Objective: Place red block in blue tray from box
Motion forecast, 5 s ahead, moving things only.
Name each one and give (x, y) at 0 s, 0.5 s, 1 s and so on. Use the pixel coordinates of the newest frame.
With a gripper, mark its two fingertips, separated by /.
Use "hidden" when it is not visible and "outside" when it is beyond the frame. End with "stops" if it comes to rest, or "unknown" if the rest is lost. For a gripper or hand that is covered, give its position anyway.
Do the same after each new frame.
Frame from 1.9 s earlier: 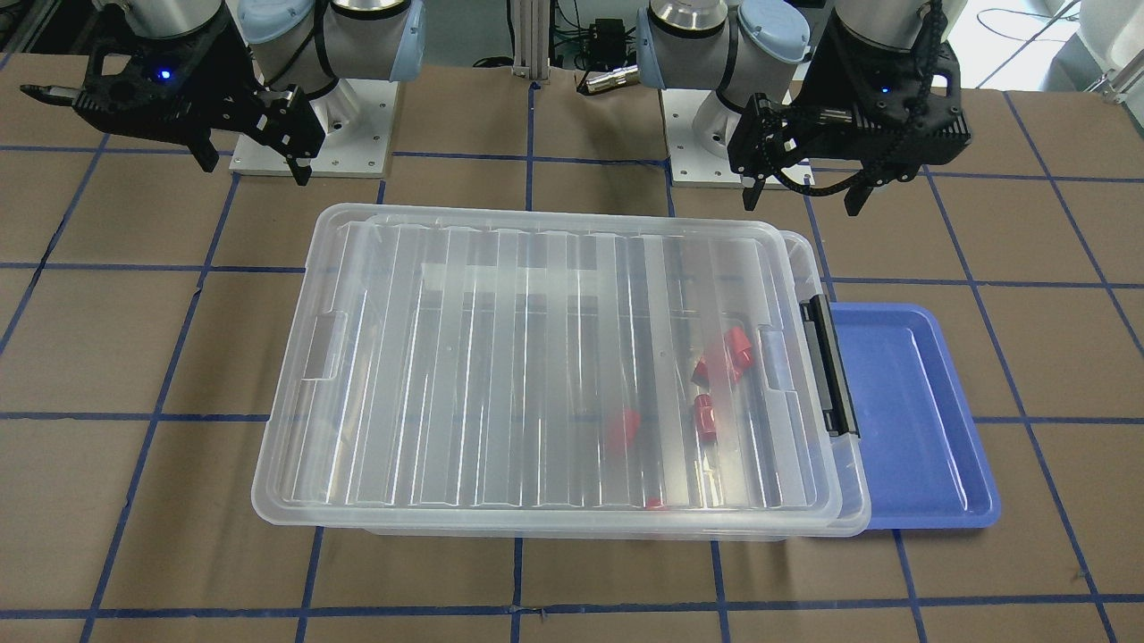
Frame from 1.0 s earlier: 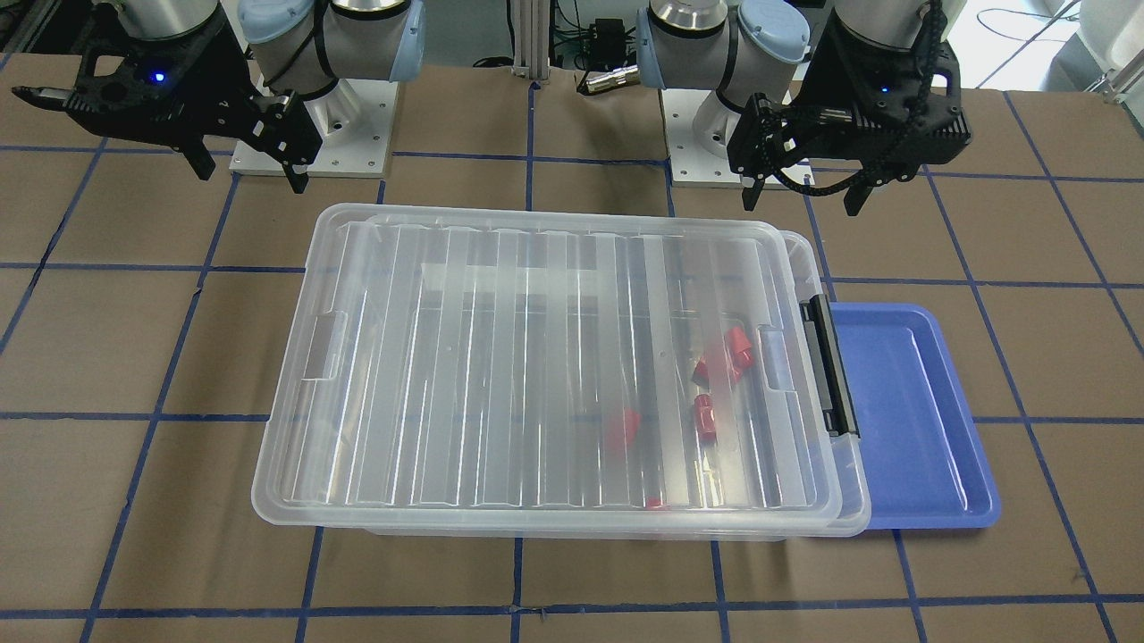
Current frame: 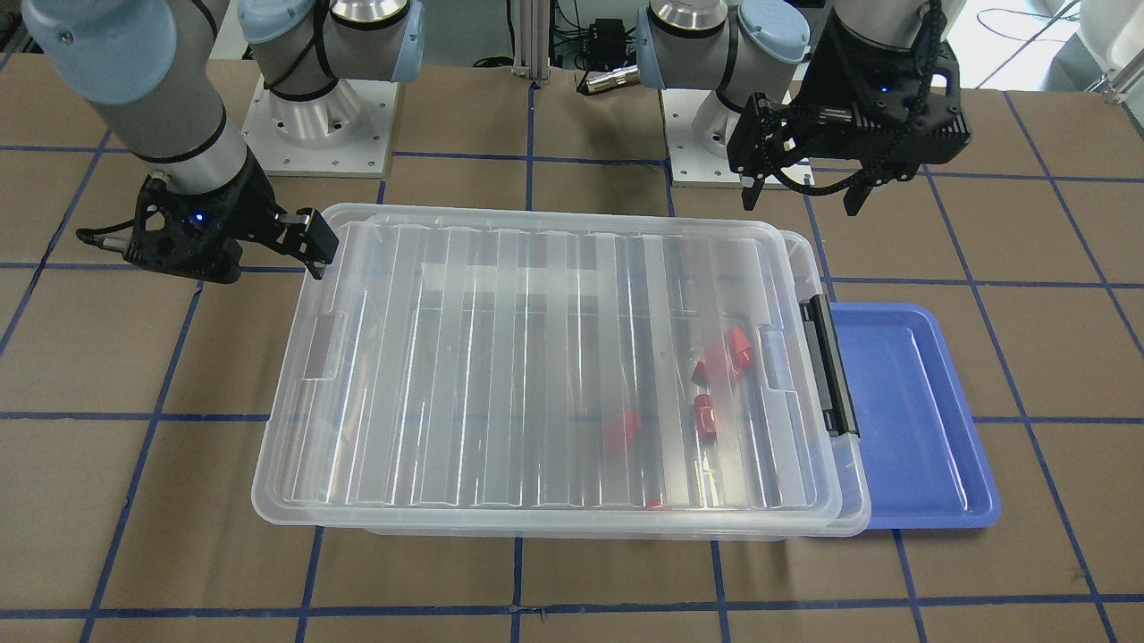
clear plastic box lid: (547, 363) (547, 363) (547, 363) (540, 363) (525, 363) (511, 363) (491, 362) (454, 361) (417, 359) (400, 359) (392, 359)
robot's right gripper: (318, 270)/(240, 257) (320, 317)/(245, 304) (317, 328)/(242, 315) (309, 334)/(234, 320) (292, 337)/(216, 321) (275, 339)/(198, 323) (245, 337)/(166, 324) (205, 333)/(123, 323) (164, 329)/(80, 323) (150, 327)/(66, 323) (145, 325)/(61, 321)

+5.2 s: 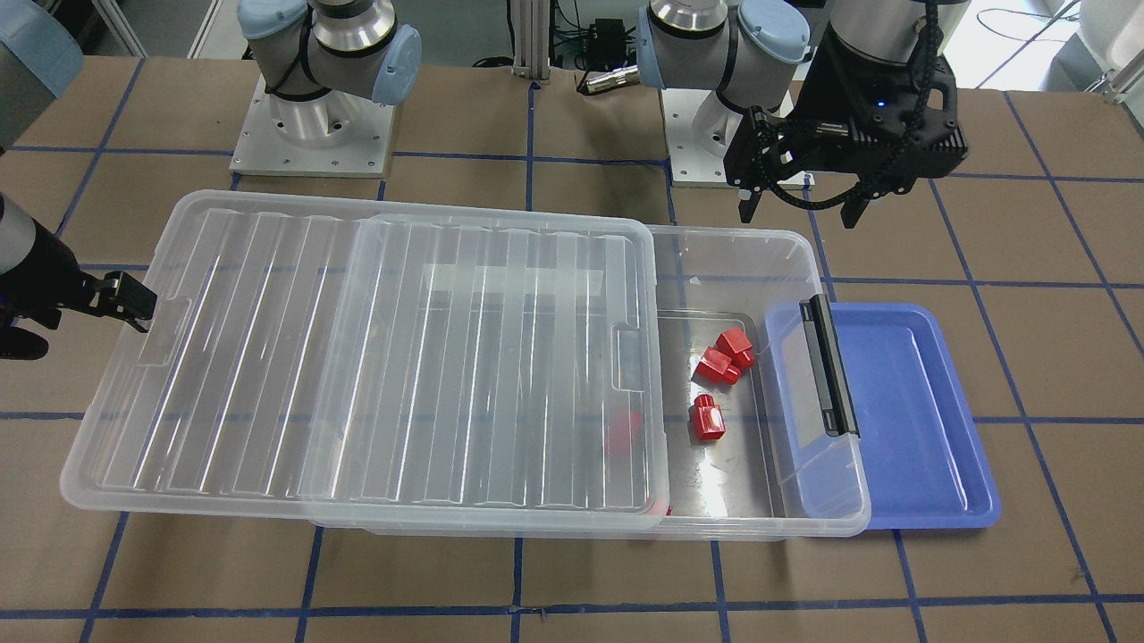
red block: (708, 418) (708, 418) (708, 418) (708, 418) (708, 418) (708, 418) (709, 418) (711, 419) (721, 403) (738, 372) (759, 344)
robot's left gripper: (842, 221)/(748, 216) (820, 279)/(734, 276) (783, 363)/(708, 363) (764, 377)/(695, 377) (756, 396)/(690, 397) (751, 404)/(686, 405) (742, 416)/(680, 417) (725, 431)/(691, 431) (725, 426)/(701, 426) (738, 391)/(712, 391) (779, 337)/(749, 336)
robot's right gripper: (143, 323)/(58, 319) (133, 317)/(46, 312) (113, 305)/(22, 299) (120, 279)/(24, 272) (134, 275)/(38, 269) (127, 271)/(30, 265) (126, 271)/(28, 264) (122, 274)/(24, 265) (127, 274)/(33, 260) stops

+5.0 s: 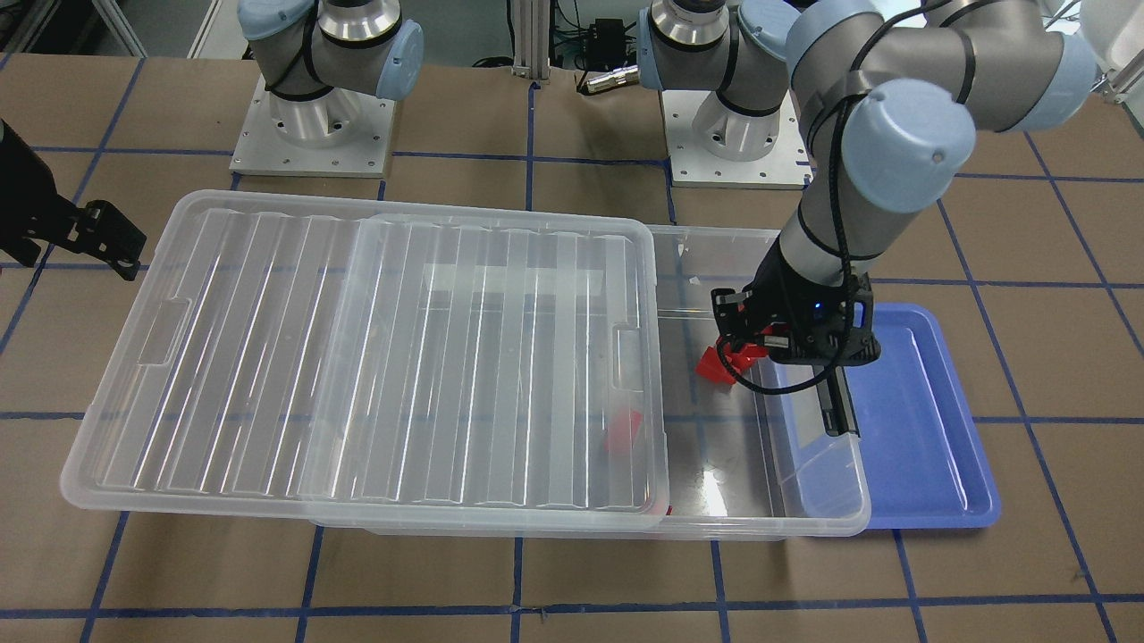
clear plastic box lid: (388, 359) (388, 359) (388, 359) (388, 359) (388, 359) (395, 359) (418, 360) (442, 360) (481, 362) (523, 363) (542, 363)
red block: (754, 343) (847, 358) (932, 373) (915, 387) (898, 402) (887, 413) stops
robot's left gripper: (774, 339)/(745, 338) (904, 329)/(876, 326) (939, 383)/(914, 377) (917, 412)/(891, 406) (945, 396)/(886, 386) (899, 316)/(819, 311) (809, 229)/(718, 222) (821, 199)/(728, 192) (853, 203)/(760, 198) stops
robot's right gripper: (130, 272)/(37, 258) (127, 277)/(34, 262) (91, 294)/(1, 276) (82, 319)/outside (83, 331)/outside (103, 329)/(20, 314) (133, 333)/(49, 321) (163, 335)/(78, 327) (209, 340)/(125, 333) (263, 343)/(183, 336) (283, 343)/(203, 338)

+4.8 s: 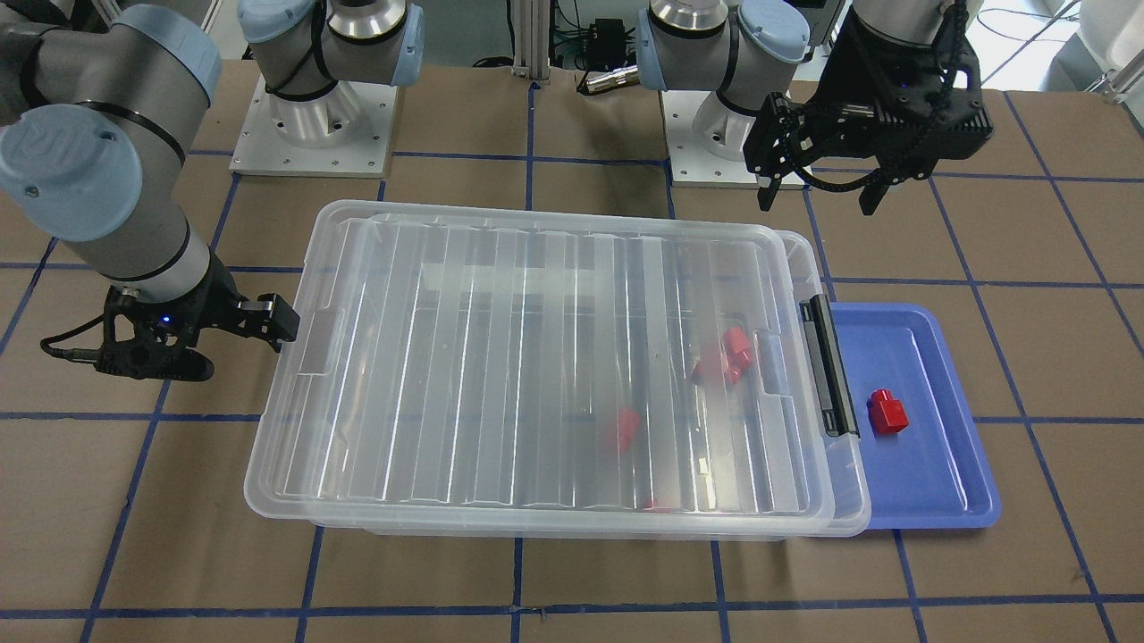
robot's right gripper: (279, 343)/(198, 337) (285, 344)/(205, 339) (260, 338)/(175, 332) (256, 278)/(165, 271) (280, 252)/(188, 248) (298, 243)/(209, 239) (302, 223)/(214, 218) (304, 214)/(217, 208) (301, 208)/(214, 200) stops

